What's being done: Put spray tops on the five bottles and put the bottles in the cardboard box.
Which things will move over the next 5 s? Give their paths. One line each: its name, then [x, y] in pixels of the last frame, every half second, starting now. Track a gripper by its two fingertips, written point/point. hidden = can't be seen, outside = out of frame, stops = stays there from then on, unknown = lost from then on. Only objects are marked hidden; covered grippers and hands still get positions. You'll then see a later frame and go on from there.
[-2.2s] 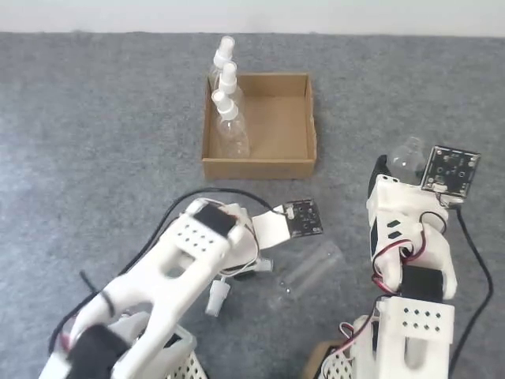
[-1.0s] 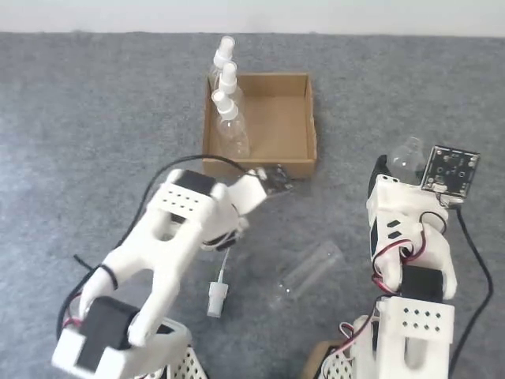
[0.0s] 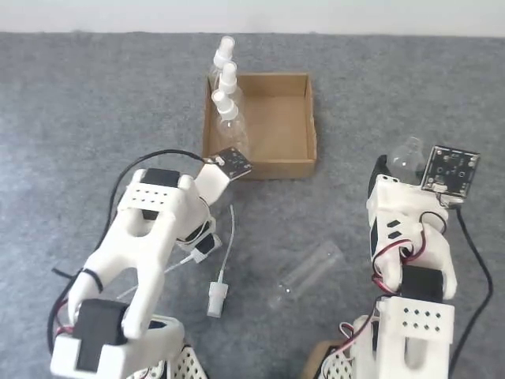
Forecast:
clear plastic bottle: [406, 167] [406, 167] [394, 165] [353, 167] [336, 169] [325, 177] [314, 186] [304, 195] [284, 206] [262, 218] [248, 228]
white spray top with tube: [192, 255] [193, 254] [190, 246] hidden hidden hidden hidden [151, 152] [146, 154] [140, 158] [145, 163]
left gripper: [199, 242]/[208, 253] [198, 245]/[209, 259] [196, 238]/[207, 251] [193, 212]/[207, 221] [185, 183]/[204, 188] [170, 168]/[194, 170] [154, 156]/[182, 155] [137, 144]/[170, 140] [127, 147]/[162, 141] [118, 152]/[155, 144] [123, 158]/[161, 150]
right gripper: [383, 155]/[426, 162] [383, 155]/[426, 162] [371, 154]/[415, 161] [331, 162]/[374, 162] [314, 165]/[356, 163] [302, 172]/[343, 166] [291, 180]/[330, 168] [279, 188]/[317, 171] [258, 201]/[292, 180] [234, 216]/[264, 190] [219, 227]/[246, 198]

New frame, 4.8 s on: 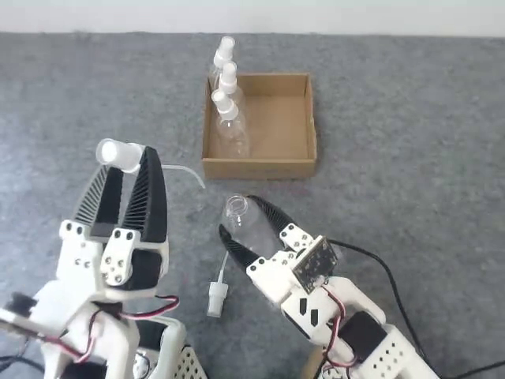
white spray top with tube: [136, 160] [160, 167] [166, 174] [168, 181] [191, 182] [219, 193] [231, 207] [233, 210] [232, 211] [240, 217] [249, 224]
left gripper: [113, 156]/[151, 147] [137, 162]/[177, 155] [143, 170]/[185, 164] [144, 177]/[186, 171] [171, 173]/[205, 172] [202, 176]/[234, 183] [213, 176]/[251, 190] [189, 168]/[229, 180] [146, 160]/[188, 161] [172, 169]/[210, 174] [197, 177]/[231, 187]
right gripper: [220, 224]/[248, 196] [216, 232]/[242, 201] [215, 235]/[240, 204] [215, 235]/[240, 204] [219, 231]/[244, 200] [221, 231]/[246, 198] [221, 230]/[247, 198] [221, 229]/[248, 198] stops

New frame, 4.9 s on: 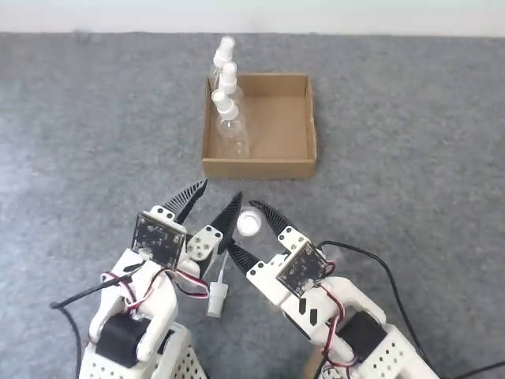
clear plastic bottle: [246, 224] [246, 225] [254, 219] [277, 202] [286, 166] [290, 127] [290, 94] [286, 81] [286, 83] [285, 88] [288, 94]
white spray top with tube: [249, 223] [249, 225] [255, 218] [279, 200] [288, 158] [292, 111] [291, 69] [285, 54] [284, 57] [283, 63] [288, 68]
left gripper: [208, 178]/[241, 191] [153, 171]/[190, 173] [116, 183]/[151, 178] [111, 194]/[147, 187] stops
right gripper: [223, 232]/[249, 201] [222, 231]/[248, 201] [229, 223]/[257, 195] [252, 203]/[283, 178] [260, 160]/[297, 139] [265, 116]/[305, 98] [270, 83]/[306, 74] [266, 71]/[301, 66] [266, 73]/[301, 67] [267, 78]/[300, 73] [269, 83]/[303, 77]

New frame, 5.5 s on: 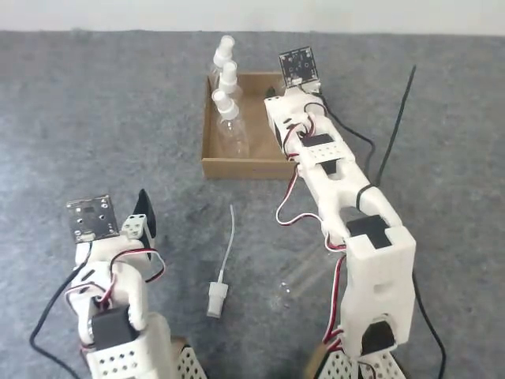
right gripper: [271, 87]/[305, 81] [271, 91]/[308, 84] [272, 95]/[310, 87] [273, 101]/[312, 93] [276, 109]/[314, 100] [284, 129]/[320, 119] [292, 156]/[325, 143] [298, 198]/[325, 179] [301, 232]/[323, 209] [307, 283]/[313, 251] [307, 297]/[303, 261]

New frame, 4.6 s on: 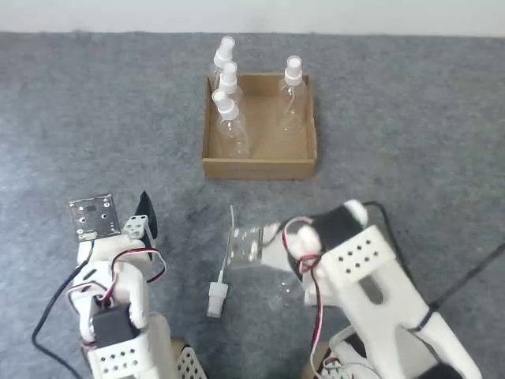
clear plastic bottle: [308, 273] [308, 273] hidden hidden hidden hidden hidden hidden hidden hidden [316, 200]
left gripper: [108, 197]/[144, 190] [108, 197]/[144, 190] [108, 197]/[144, 190] [108, 197]/[144, 190] [108, 197]/[144, 190] [108, 197]/[144, 190] [108, 197]/[144, 190] [108, 197]/[144, 190] [123, 198]/[159, 195] [141, 199]/[178, 201] [160, 200]/[197, 207]
right gripper: [309, 294]/[311, 261] [307, 298]/[301, 261] [310, 292]/[305, 258] [311, 286]/[307, 257] [308, 287]/[303, 259] [307, 287]/[302, 260] [299, 275]/[300, 249] [276, 252]/[293, 227] [277, 233]/[303, 213] [285, 216]/[316, 200] [293, 199]/[330, 187]

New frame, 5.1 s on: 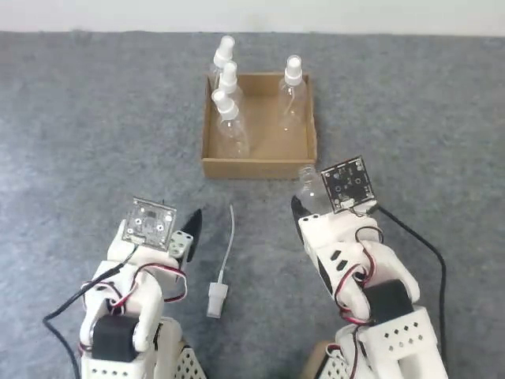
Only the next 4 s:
white spray top with tube: [220, 283] [220, 283] [220, 283] [218, 282] [204, 274] [187, 265] [170, 255] [167, 254] [165, 253]
left gripper: [163, 201]/[200, 208] [189, 221]/[221, 232] [209, 238]/[237, 252] [208, 240]/[233, 254] [198, 236]/[223, 247] [186, 230]/[213, 238] [174, 224]/[202, 229] [169, 225]/[196, 229] [164, 225]/[190, 230]

